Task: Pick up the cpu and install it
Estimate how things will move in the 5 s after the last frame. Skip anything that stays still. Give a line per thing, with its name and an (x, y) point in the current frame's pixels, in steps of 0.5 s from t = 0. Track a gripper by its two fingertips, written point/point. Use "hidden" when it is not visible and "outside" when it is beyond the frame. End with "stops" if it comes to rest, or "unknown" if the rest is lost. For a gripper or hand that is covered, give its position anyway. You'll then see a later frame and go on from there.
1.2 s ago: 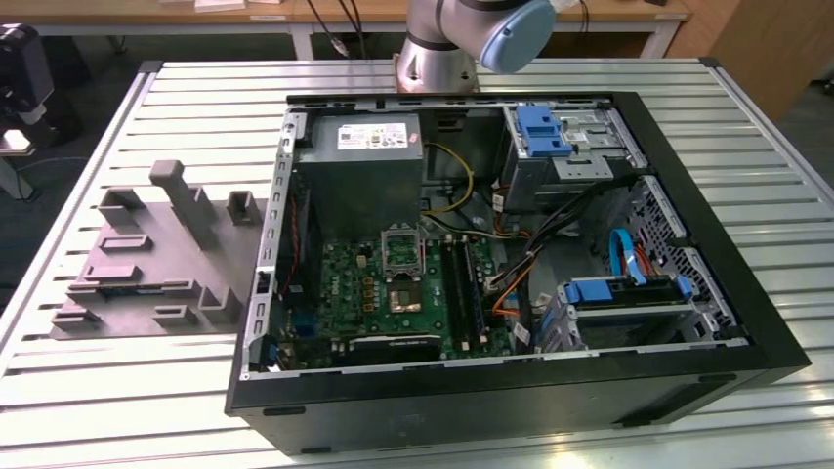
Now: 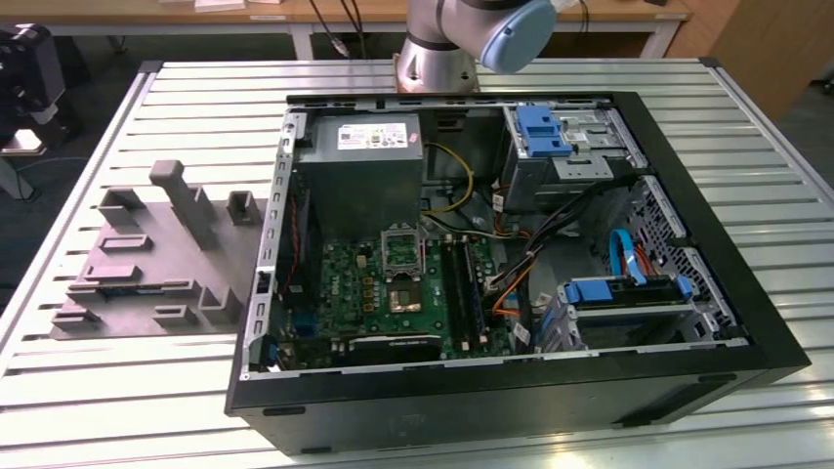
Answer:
square silver CPU: (26, 142) (29, 142) (32, 142) (34, 142) (37, 142) (39, 141) (41, 141) stops
gripper: (56, 157)/(13, 159) (61, 157)/(18, 159) (62, 157)/(19, 159) (64, 157)/(22, 159) (68, 157)/(25, 159) (70, 156)/(28, 158) (72, 156)/(30, 158) stops

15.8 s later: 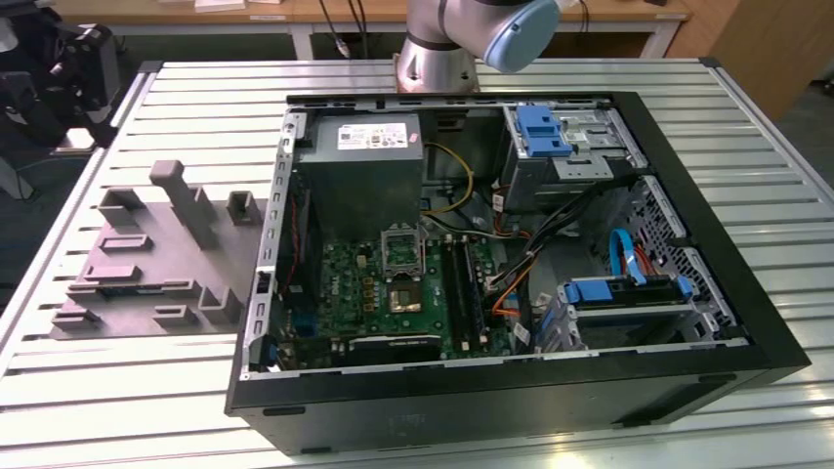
square silver CPU: (78, 141) (79, 141) (81, 141) (83, 141) (84, 141) (86, 141) (89, 141) (94, 140) (101, 139) (110, 139) (115, 137)
gripper: (108, 154)/(66, 156) (109, 154)/(67, 156) (110, 154)/(68, 156) (111, 154)/(69, 156) (114, 154)/(72, 156) (116, 154)/(74, 156) (118, 154)/(76, 156) (123, 154)/(81, 156) (131, 153)/(90, 155) (142, 153)/(100, 154) (145, 152)/(103, 154)

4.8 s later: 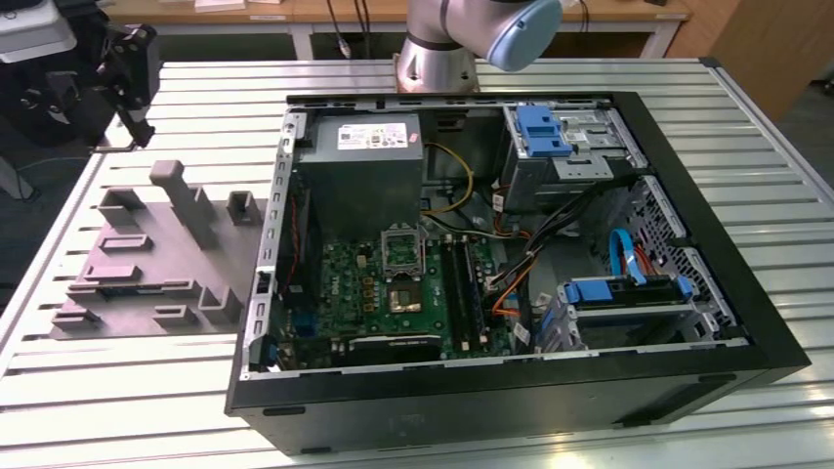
square silver CPU: (116, 138) (114, 136) (117, 134) (127, 133) (136, 132) (145, 132) (149, 135) (153, 137) (162, 139) (168, 139) (172, 139)
gripper: (145, 152)/(103, 154) (143, 148)/(101, 150) (145, 146)/(103, 148) (154, 144)/(112, 146) (165, 144)/(123, 146) (175, 143)/(134, 145) (178, 145)/(136, 147) (181, 150)/(139, 152) (191, 151)/(149, 153) (198, 151)/(155, 153) (201, 151)/(158, 153)

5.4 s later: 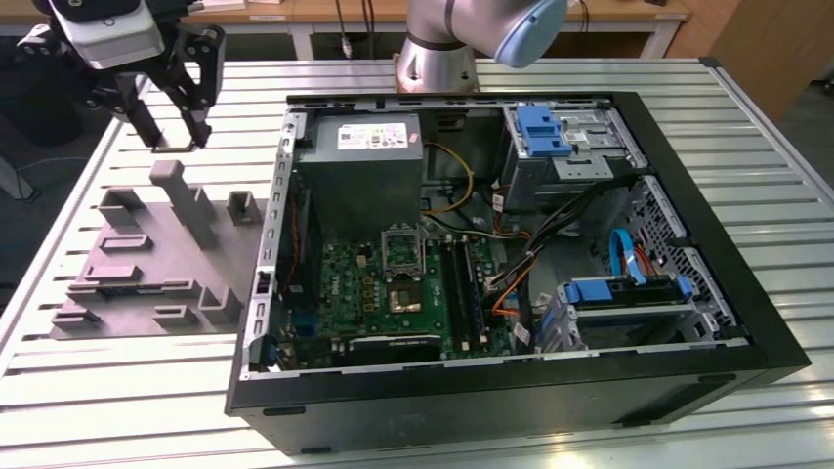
square silver CPU: (175, 139) (179, 139) (180, 139) (182, 139) (183, 139) (185, 139) (186, 139) (188, 139) (190, 139) (193, 140) (196, 143)
gripper: (202, 151)/(160, 153) (206, 150)/(164, 152) (207, 150)/(165, 152) (208, 150)/(165, 152) (209, 150)/(167, 152) (212, 150)/(170, 152) (213, 150)/(171, 152) (215, 150)/(173, 152) (217, 150)/(175, 152) stops

